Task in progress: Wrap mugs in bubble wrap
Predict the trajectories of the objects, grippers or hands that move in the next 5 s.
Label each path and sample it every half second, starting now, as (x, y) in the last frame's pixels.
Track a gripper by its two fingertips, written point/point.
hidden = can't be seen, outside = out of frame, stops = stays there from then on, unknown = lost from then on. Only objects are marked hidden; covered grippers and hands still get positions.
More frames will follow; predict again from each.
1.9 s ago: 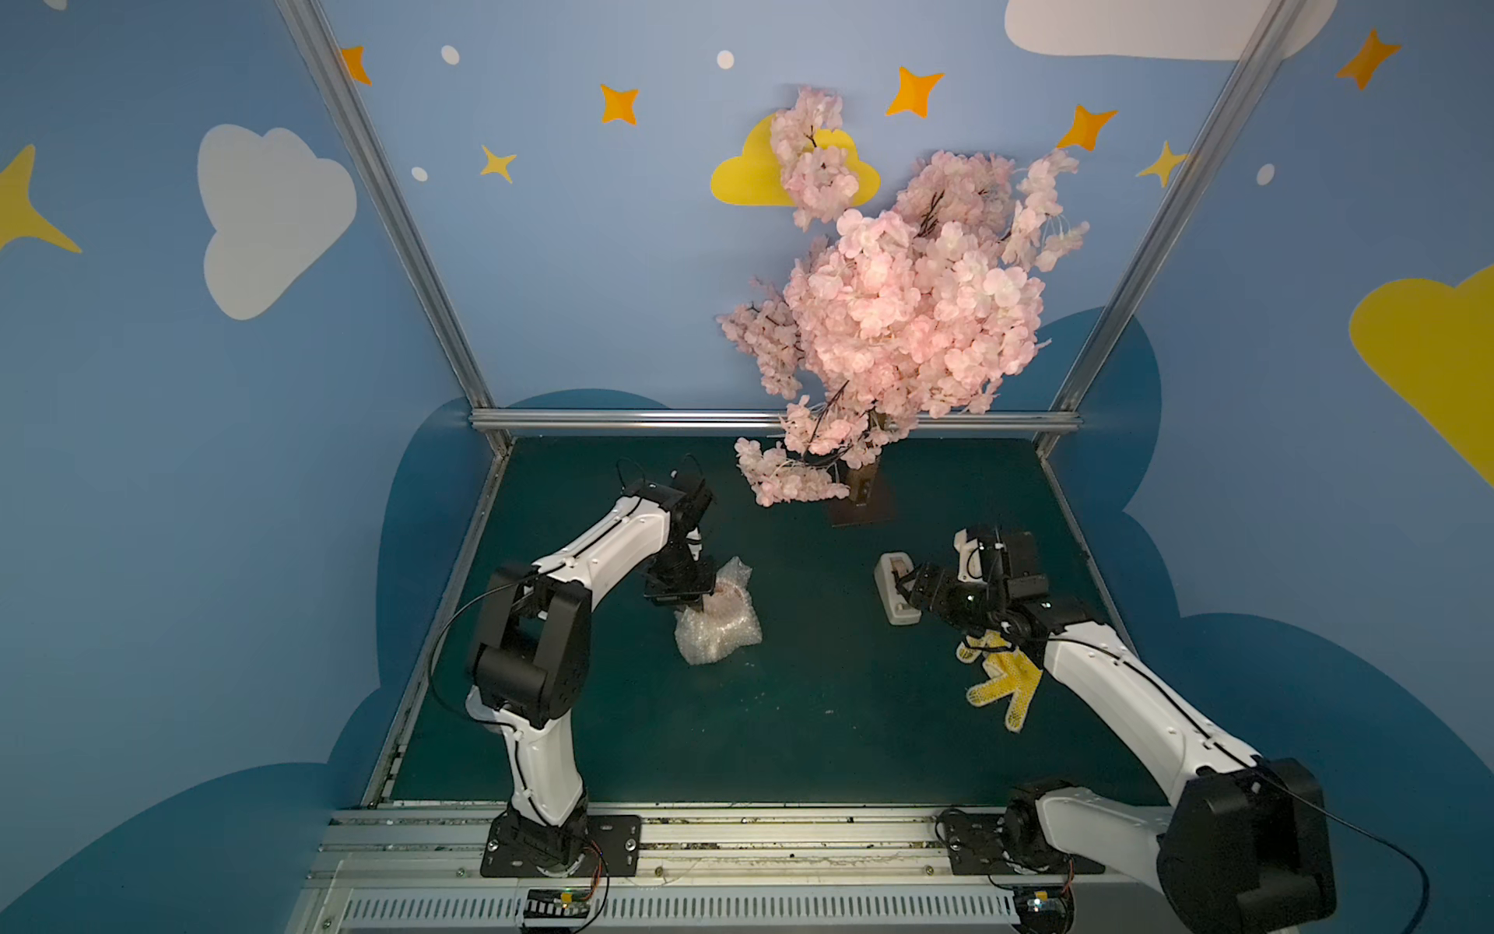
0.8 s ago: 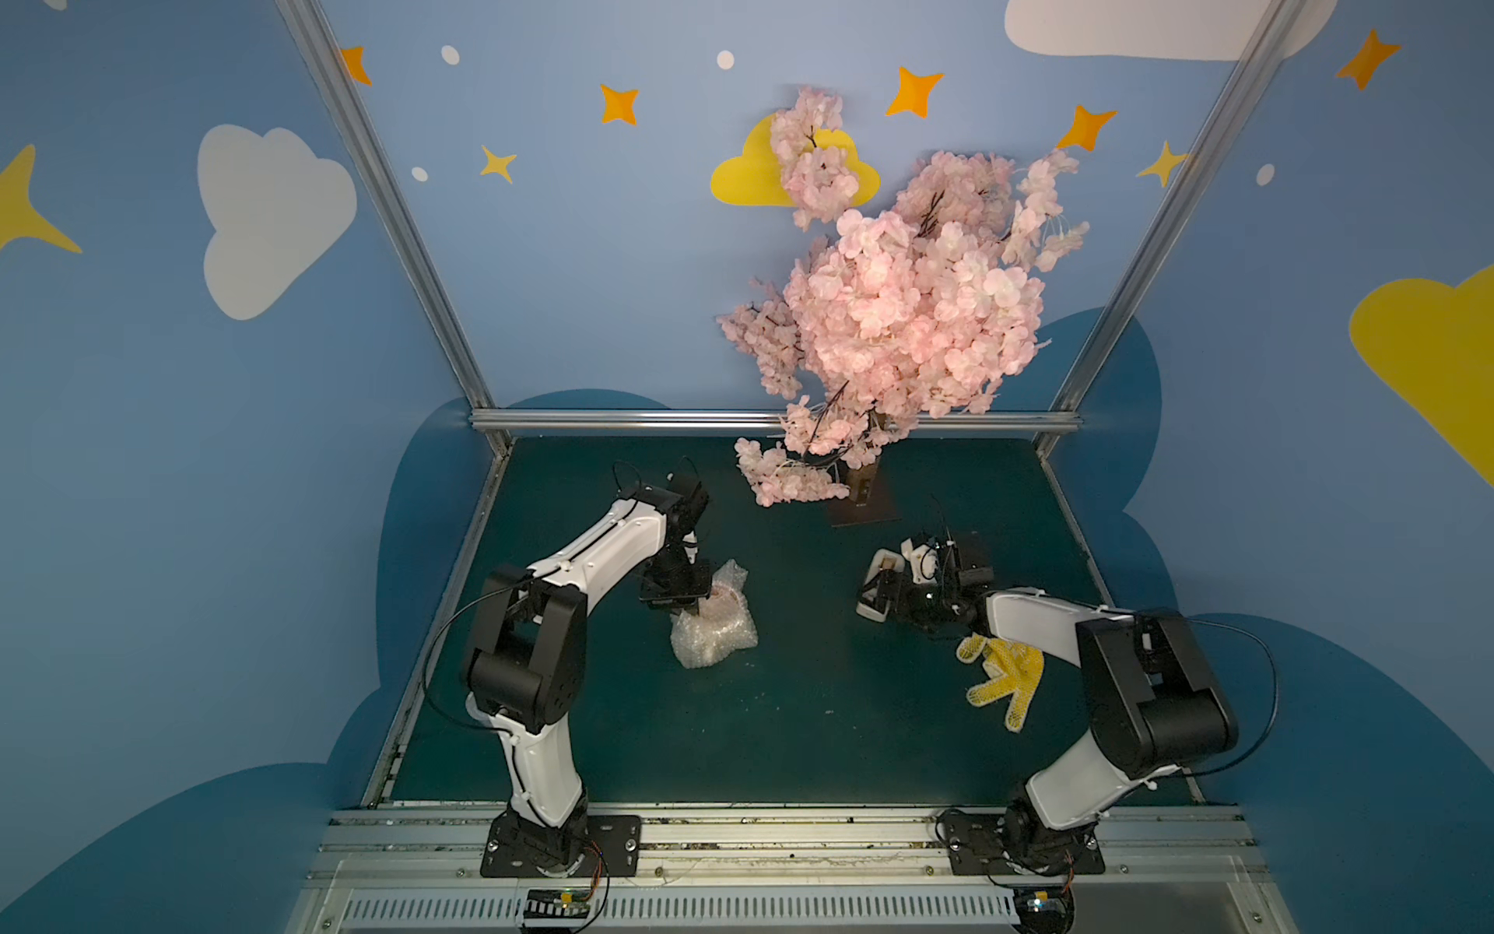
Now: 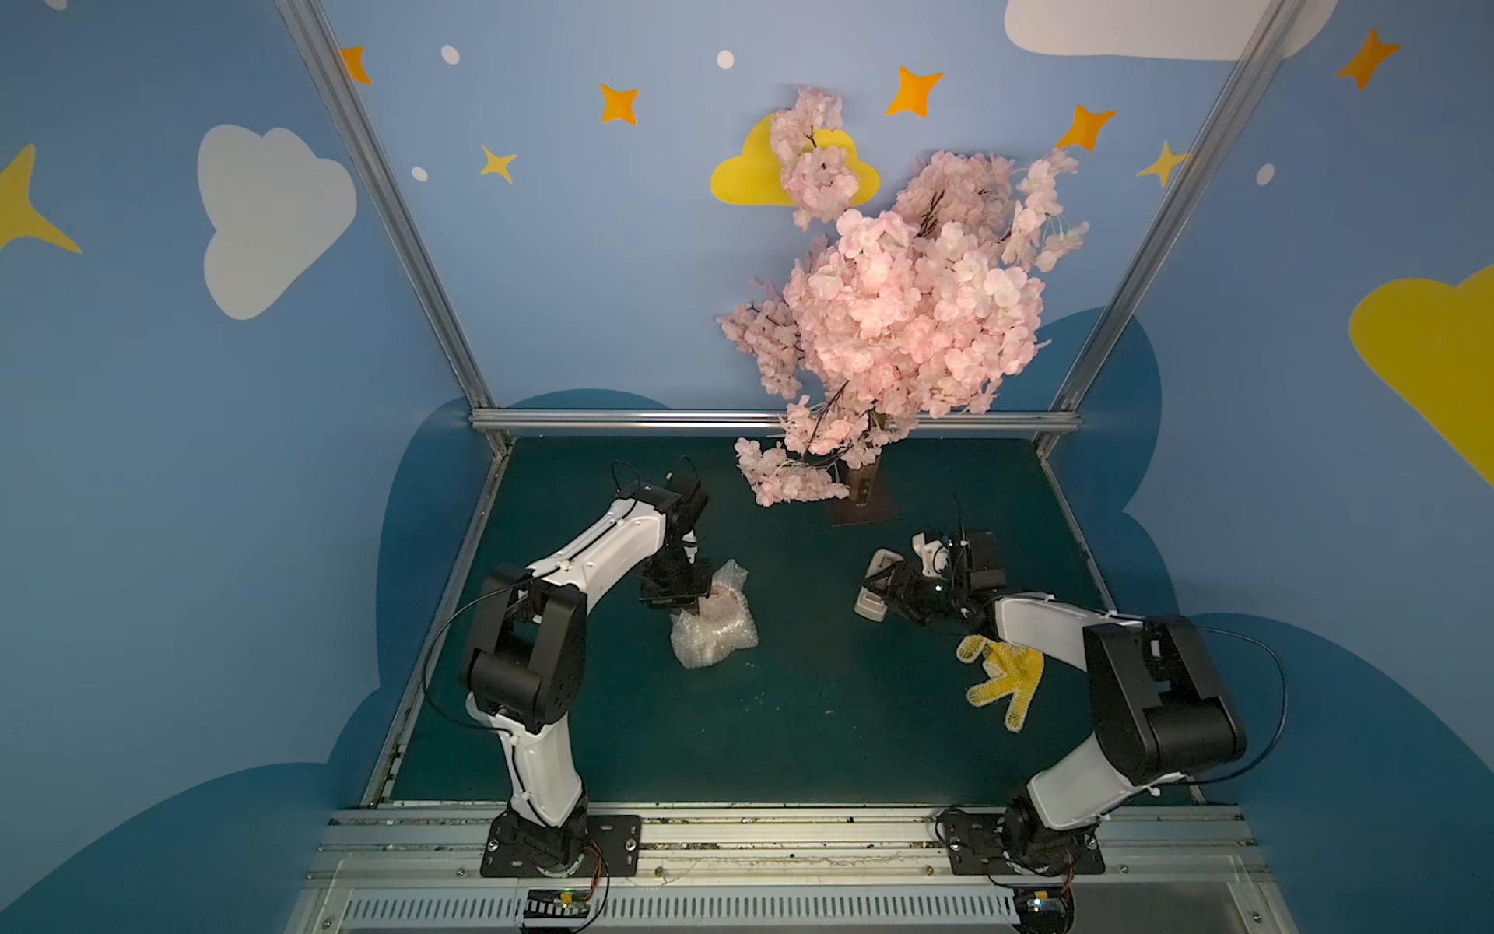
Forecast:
robot's right gripper: (865, 583)/(882, 598) (863, 580)/(874, 593) (864, 578)/(872, 593) (862, 579)/(868, 592) (863, 581)/(867, 591) (860, 579)/(864, 590) (857, 579)/(860, 589) (852, 585)/(853, 587) (850, 586)/(851, 586) (858, 587)/(858, 587) (864, 581)/(864, 581)

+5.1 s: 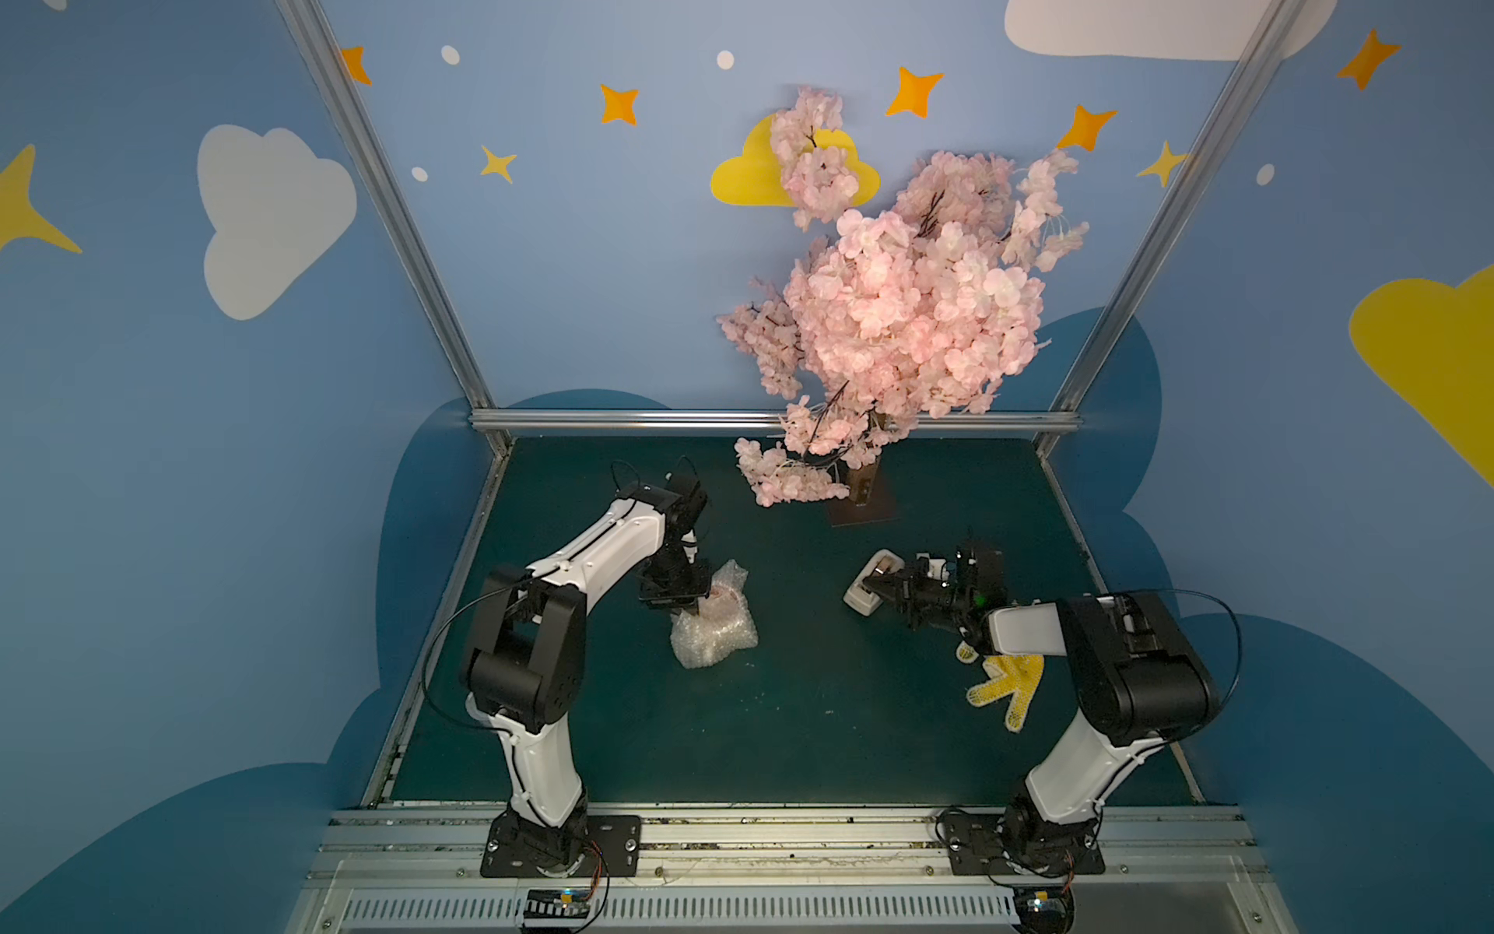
white tape dispenser: (873, 581) (875, 581) (875, 581) (873, 584) (858, 585) (848, 587) (840, 591) (836, 609) stops
robot's right gripper: (866, 580)/(866, 580) (870, 575)/(870, 575) (871, 573)/(871, 573) (868, 570)/(868, 570) (853, 569)/(853, 569) (841, 571)/(841, 571) (833, 573)/(833, 573) (824, 581)/(824, 581) (823, 581)/(823, 581) (801, 579)/(801, 579) (746, 585)/(746, 585)

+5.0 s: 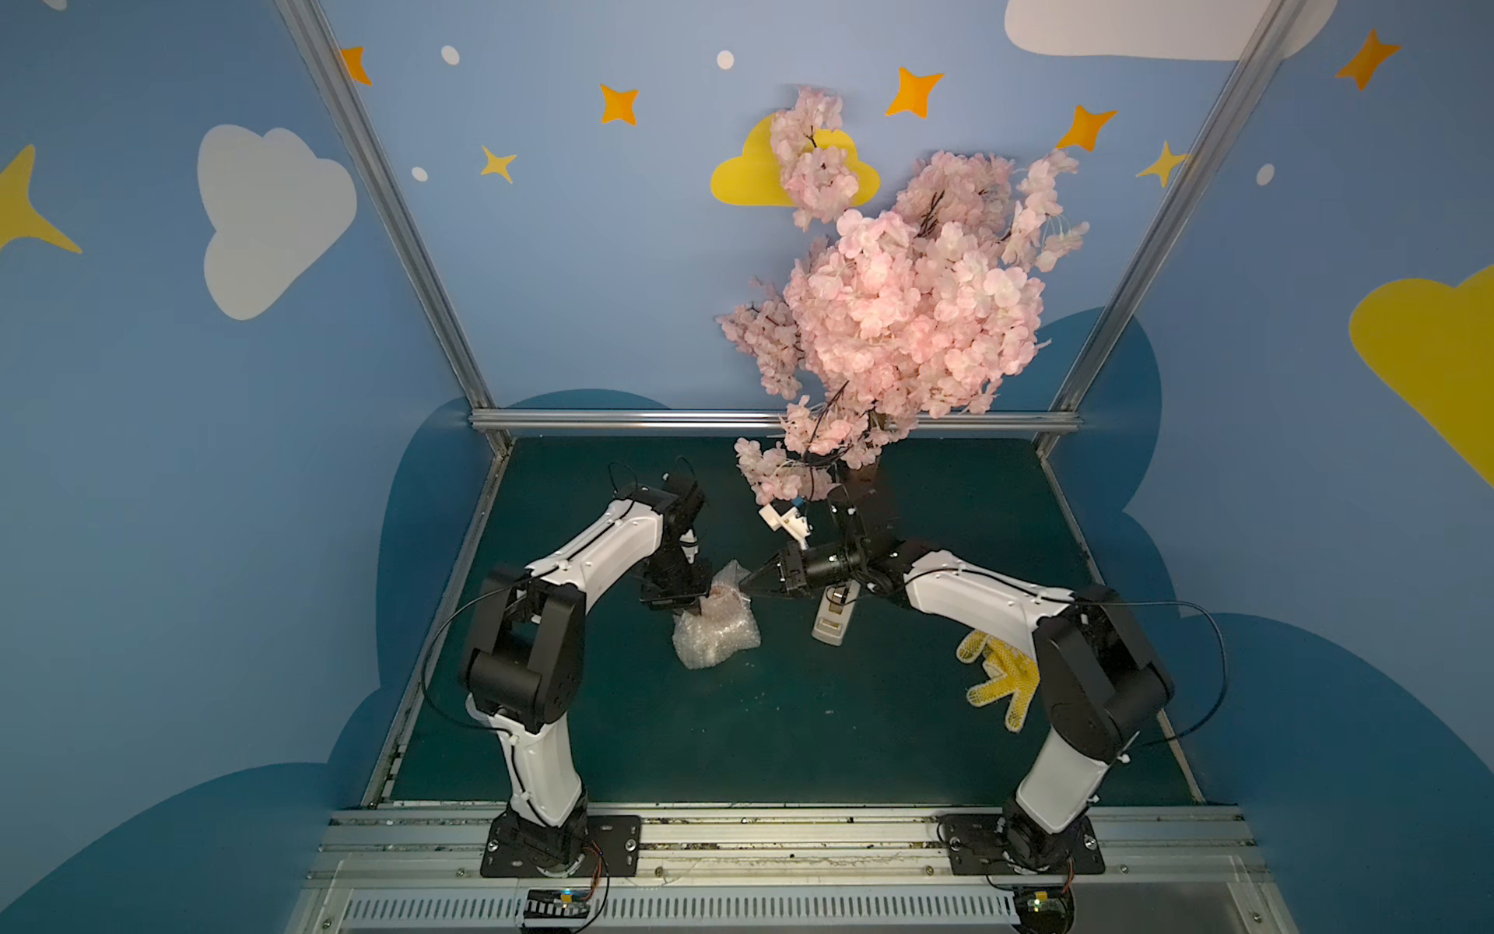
robot's right gripper: (741, 587)/(741, 587) (711, 607)/(711, 607) (707, 600)/(707, 600) (708, 603)/(708, 603) (708, 601)/(708, 601) (711, 602)/(711, 602) (711, 601)/(711, 601) (715, 603)/(715, 603) (716, 603)/(723, 603) (716, 601)/(735, 600) (718, 589)/(740, 586)

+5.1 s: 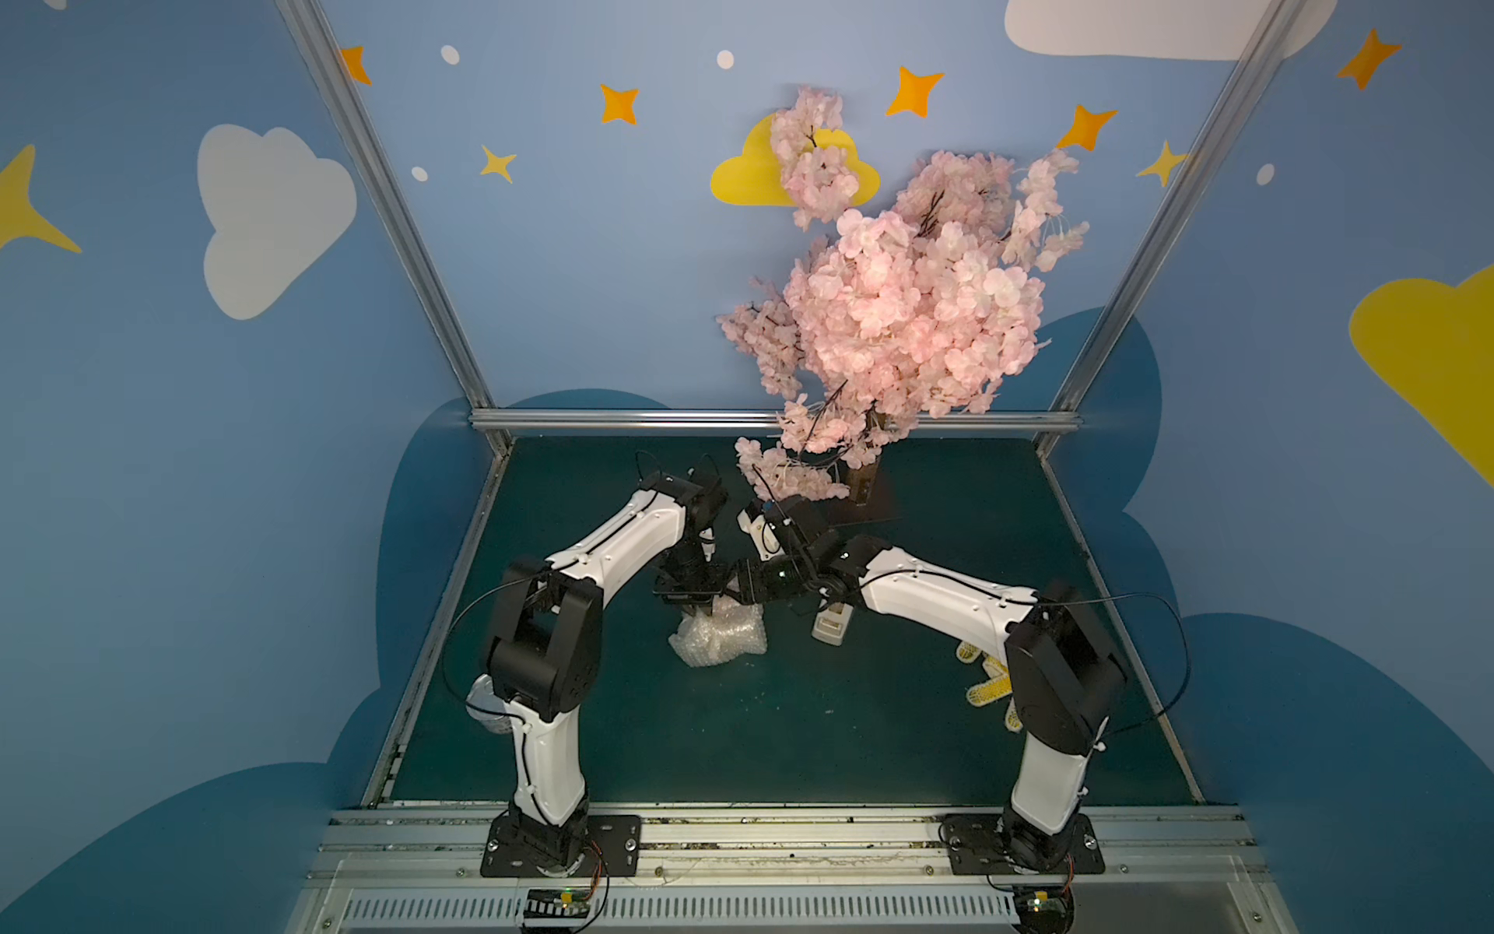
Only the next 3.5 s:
robot's left gripper: (697, 613)/(707, 613) (695, 612)/(710, 613) (690, 594)/(711, 594) (670, 563)/(696, 563) (599, 561)/(657, 560) (573, 579)/(628, 580) (580, 573)/(633, 574) (578, 566)/(631, 567)
robot's right gripper: (719, 588)/(740, 585) (720, 588)/(740, 585) (719, 581)/(737, 577) (750, 583)/(767, 578) (877, 576)/(914, 574) (963, 571)/(1013, 578) (963, 572)/(1014, 576) (951, 568)/(999, 571)

